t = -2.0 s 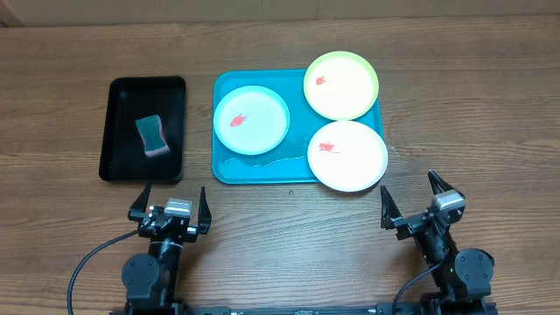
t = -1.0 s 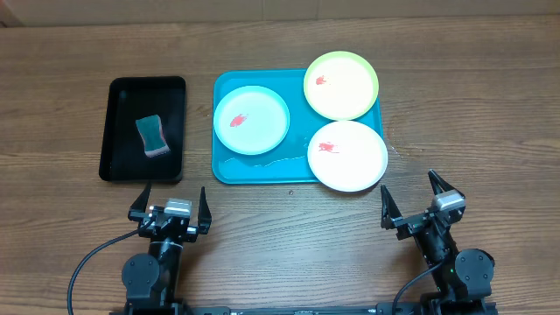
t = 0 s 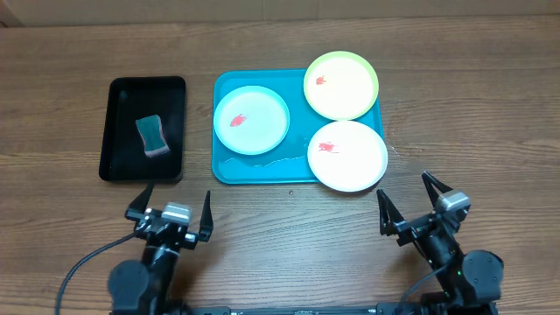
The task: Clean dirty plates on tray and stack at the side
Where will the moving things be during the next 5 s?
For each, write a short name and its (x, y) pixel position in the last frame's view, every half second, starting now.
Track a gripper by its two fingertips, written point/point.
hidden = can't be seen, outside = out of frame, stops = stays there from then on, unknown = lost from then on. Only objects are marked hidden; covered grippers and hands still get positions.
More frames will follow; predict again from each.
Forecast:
robot's left gripper: (156, 179)/(207, 191) (154, 166)/(208, 187) (171, 158)/(217, 169) (199, 156)/(228, 150) (127, 126)/(170, 109) (122, 128)/(163, 112) (131, 128)/(165, 115) (126, 129)/(158, 117) (128, 122)/(152, 112) (145, 138)/(157, 133) (146, 138)/(161, 134)
robot's right gripper: (380, 190)/(422, 173) (387, 173)/(430, 157) (372, 138)/(413, 140) (344, 115)/(374, 120) (294, 117)/(310, 118) (286, 122)/(297, 123) (286, 123)/(291, 124) (292, 130)/(292, 130) stops

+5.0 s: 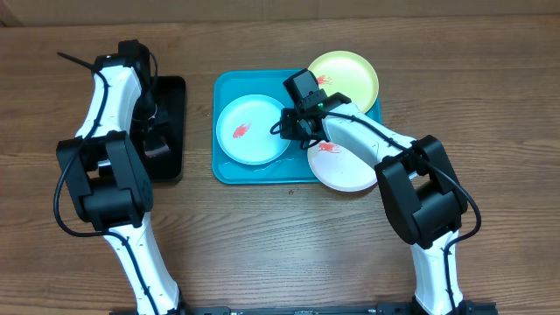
green and pink sponge: (152, 136) (152, 136) (152, 136) (153, 136) (150, 129) (146, 116) (222, 97) (238, 134) (260, 132) (265, 133) (261, 136)
robot's left gripper: (146, 138)/(161, 134) (144, 140)/(157, 136) (146, 140)/(158, 136) (147, 138)/(158, 134) (154, 140)/(154, 140) (148, 113)/(148, 113) (223, 96)/(223, 96) (239, 132)/(239, 132) (278, 133)/(278, 133) (251, 130)/(251, 130) (258, 143)/(258, 143)

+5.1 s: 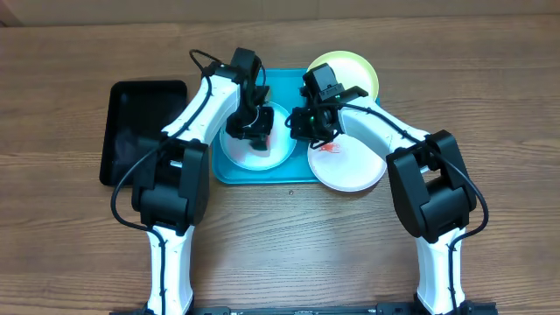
light blue plate: (258, 136) (257, 136) (258, 140) (260, 133) (260, 135) (260, 132) (259, 137) (259, 138) (260, 138) (269, 128) (280, 108)
green and pink sponge: (260, 136) (252, 128) (254, 141) (261, 133) (250, 142) (266, 137) (241, 147) (240, 146) (239, 144) (218, 117) (185, 97)
robot's left gripper: (266, 137)/(266, 137) (246, 128)/(246, 128) (266, 144)/(267, 144) (248, 129)/(248, 129) (259, 148)/(260, 148) (256, 129)/(256, 129) (250, 155)/(250, 155) (261, 131)/(261, 131) (236, 147)/(236, 147) (227, 102)/(227, 102) (181, 95)/(182, 95)
robot's right gripper: (295, 135)/(295, 135) (295, 134)/(295, 134) (294, 135)/(295, 135) (296, 133)/(296, 133) (297, 134)/(297, 134) (296, 133)/(296, 133) (296, 135)/(296, 135) (297, 134)/(297, 134) (297, 143)/(297, 143) (301, 128)/(301, 128) (321, 109)/(322, 109)

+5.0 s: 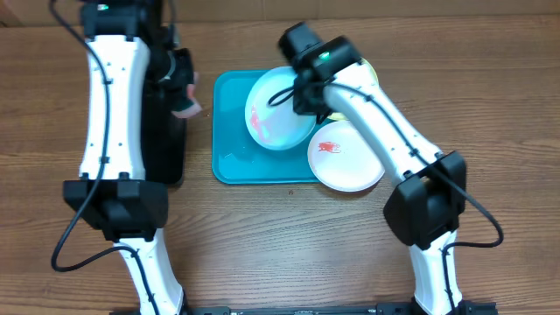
light blue plate: (281, 108) (269, 97) (273, 85) (283, 89) (287, 76) (285, 86) (302, 101) (367, 84) (423, 103) (427, 117) (428, 118)
robot's right gripper: (322, 108)/(322, 108) (303, 105)/(303, 105) (304, 90)/(304, 90) (313, 95)/(313, 95) (317, 84)/(317, 84) (317, 96)/(317, 96) (317, 106)/(317, 106) (432, 86)/(432, 86) (458, 134)/(458, 134) (443, 141)/(455, 151) (398, 142)/(412, 149)

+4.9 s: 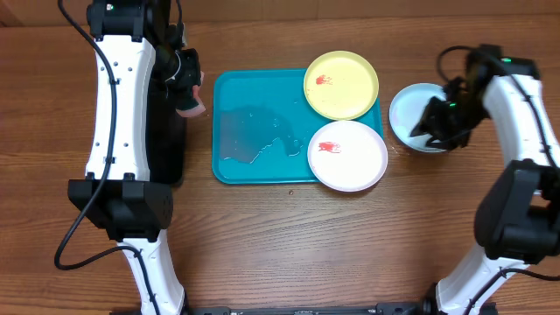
white plate: (347, 156) (347, 156) (346, 159) (342, 162) (310, 154) (266, 143) (260, 143) stops
green and pink sponge: (191, 96) (191, 96) (191, 96) (191, 96) (191, 96) (191, 96) (196, 97) (210, 98) (222, 100) (223, 100) (225, 103)
robot's left gripper: (190, 94)/(190, 94) (190, 94)/(190, 94) (190, 94)/(190, 94) (190, 94)/(190, 94) (190, 93)/(190, 93) (190, 93)/(190, 93) (192, 91)/(192, 91) (213, 90)/(213, 90) (221, 97)/(221, 97) (225, 98)/(226, 98) (226, 99)/(226, 99)
robot's right gripper: (407, 138)/(421, 145) (378, 167)/(390, 171) (381, 169)/(389, 172) (380, 174)/(380, 174) (348, 155)/(348, 155) (298, 143)/(298, 143) (293, 145)/(312, 146) (303, 144)/(309, 147) (299, 138)/(305, 140) (292, 144)/(301, 146) (295, 147)/(297, 147)

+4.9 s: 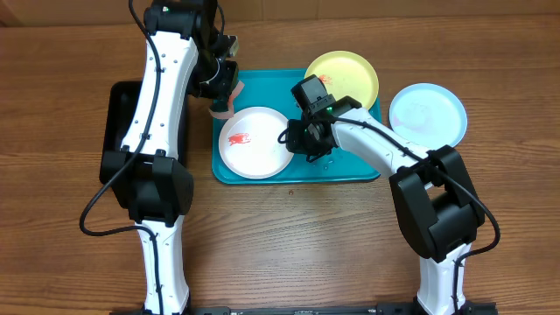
green and pink sponge: (225, 101) (227, 112) (242, 126) (246, 132) (256, 140) (248, 145) (254, 143) (265, 139) (265, 134) (256, 137) (247, 140)
robot's left gripper: (226, 98)/(226, 98) (227, 110)/(227, 110) (242, 125)/(242, 125) (241, 134)/(241, 134) (270, 144)/(270, 144) (240, 151)/(240, 151) (253, 135)/(253, 135) (278, 150)/(278, 150) (259, 130)/(260, 130) (261, 150)/(261, 150) (263, 135)/(264, 135)
robot's right gripper: (294, 146)/(297, 147) (297, 146)/(297, 146) (301, 144)/(301, 144) (301, 144)/(301, 144) (303, 143)/(303, 143) (299, 145)/(299, 145) (305, 143)/(306, 143) (305, 143)/(305, 143) (302, 145)/(302, 145) stops

